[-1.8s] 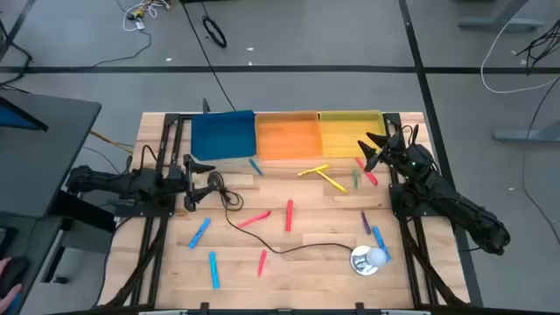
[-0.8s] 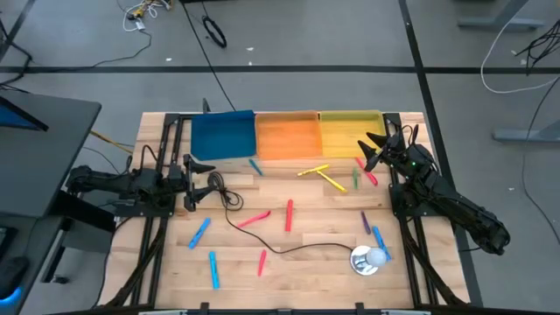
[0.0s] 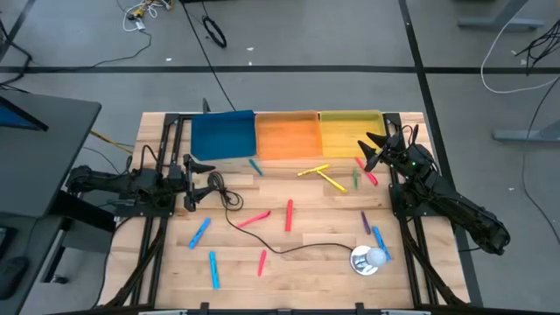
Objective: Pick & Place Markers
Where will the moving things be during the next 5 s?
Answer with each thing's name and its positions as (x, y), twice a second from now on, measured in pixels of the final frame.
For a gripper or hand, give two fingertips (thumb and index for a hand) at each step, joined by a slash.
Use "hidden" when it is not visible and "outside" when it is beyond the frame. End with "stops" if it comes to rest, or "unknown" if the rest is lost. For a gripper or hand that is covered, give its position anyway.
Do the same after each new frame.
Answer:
robot's left gripper: (216, 168)/(217, 187) (216, 168)/(217, 187) (216, 168)/(217, 187) (216, 168)/(217, 187) (216, 168)/(217, 186) (216, 168)/(217, 187) (209, 163)/(210, 182) (205, 155)/(206, 173) (207, 171)/(210, 181) (210, 189)/(218, 195) (207, 212)/(219, 216)

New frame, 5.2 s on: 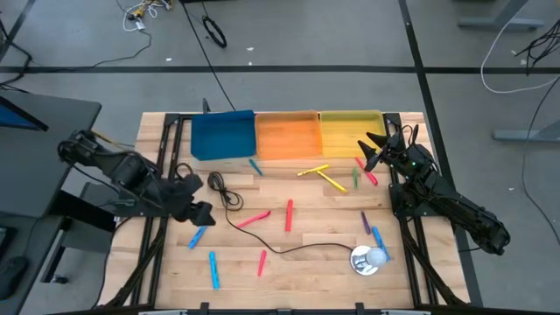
robot's left gripper: (200, 219)/(215, 224) (179, 222)/(197, 227) (168, 220)/(187, 227) (170, 219)/(189, 227) (166, 220)/(185, 228) (176, 221)/(194, 229) (187, 222)/(203, 231) (189, 226)/(205, 236) (195, 226)/(209, 236) (198, 226)/(212, 236) (205, 231)/(210, 235)

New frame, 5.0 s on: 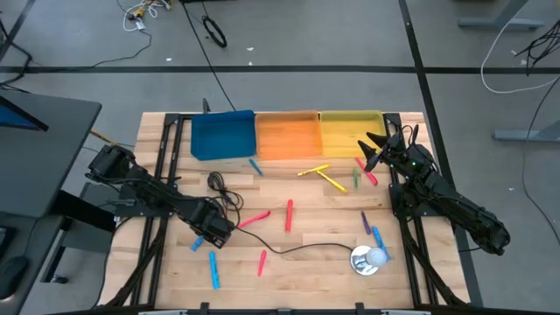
blue marker: (202, 236) (201, 237) (198, 236) (189, 229) (185, 221) (190, 210) (207, 182) (209, 160) (210, 144) (217, 128) (219, 123)
human hand: outside outside outside outside outside outside outside outside outside (173, 313)/(183, 305) (153, 310)/(164, 305)
robot's left gripper: (205, 231)/(210, 235) (208, 231)/(210, 234) (207, 234)/(208, 237) (198, 229)/(199, 232) (188, 220)/(188, 225) (197, 208)/(196, 212) (213, 180)/(213, 183) (214, 158)/(214, 161) (213, 143)/(213, 146) (222, 126)/(222, 128) (223, 123)/(222, 126)

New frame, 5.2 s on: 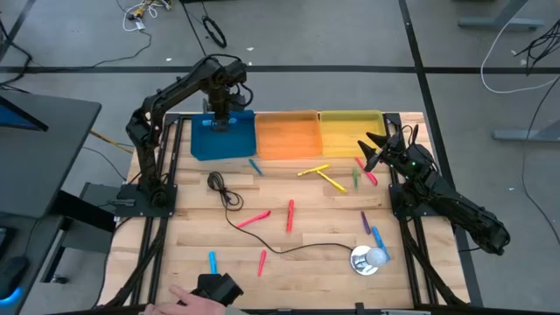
blue marker: (220, 122) (222, 132) (224, 140) (225, 147) (225, 149) (225, 150) (225, 150) (225, 150) hidden hidden hidden
human hand: (147, 309)/(158, 305) (154, 311)/(164, 305) (161, 312)/(173, 306) (167, 312)/(186, 307) (167, 312)/(187, 307) (167, 312)/(187, 307) (168, 312)/(185, 306) (166, 313)/(175, 307) (156, 312)/(166, 308) outside outside
robot's left gripper: (225, 122)/(225, 125) (227, 132)/(227, 135) (229, 139)/(229, 141) (229, 147)/(229, 150) (230, 146)/(230, 152) (231, 145)/(231, 153) (230, 141)/(232, 149) (231, 133)/(235, 141) (222, 131)/(228, 138) (217, 135)/(225, 142) (218, 141)/(226, 148)

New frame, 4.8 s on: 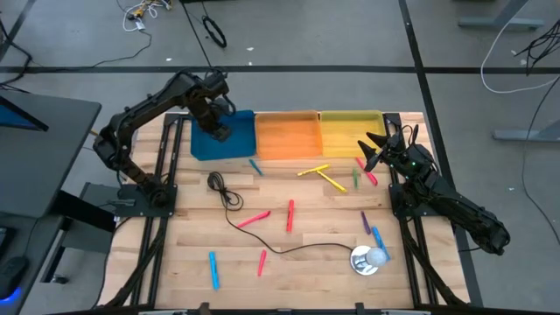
robot's left gripper: (216, 137)/(224, 143) (221, 155)/(230, 162) (221, 182)/(231, 190) (214, 207)/(226, 215) (205, 228)/(218, 235) (199, 241)/(213, 245) (191, 255)/(203, 257) (196, 261)/(207, 263) (197, 262)/(208, 263) (205, 266)/(216, 267) (206, 268)/(219, 268)

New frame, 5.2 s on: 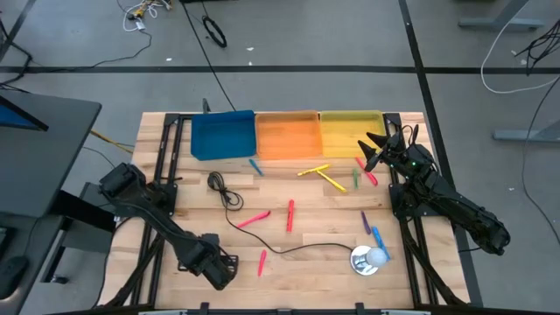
light blue marker: hidden (213, 270) hidden hidden (213, 265) (215, 261) (220, 258) (220, 259) (221, 243) (223, 222) (225, 207)
robot's left gripper: (206, 270)/(221, 270) (210, 269)/(225, 270) (215, 271)/(222, 271) (217, 270)/(221, 271) (211, 264)/(215, 265) (211, 258)/(214, 259) (221, 257)/(224, 260) (222, 258)/(224, 262) (221, 248)/(222, 252) (222, 220)/(223, 223) (229, 194)/(230, 198)

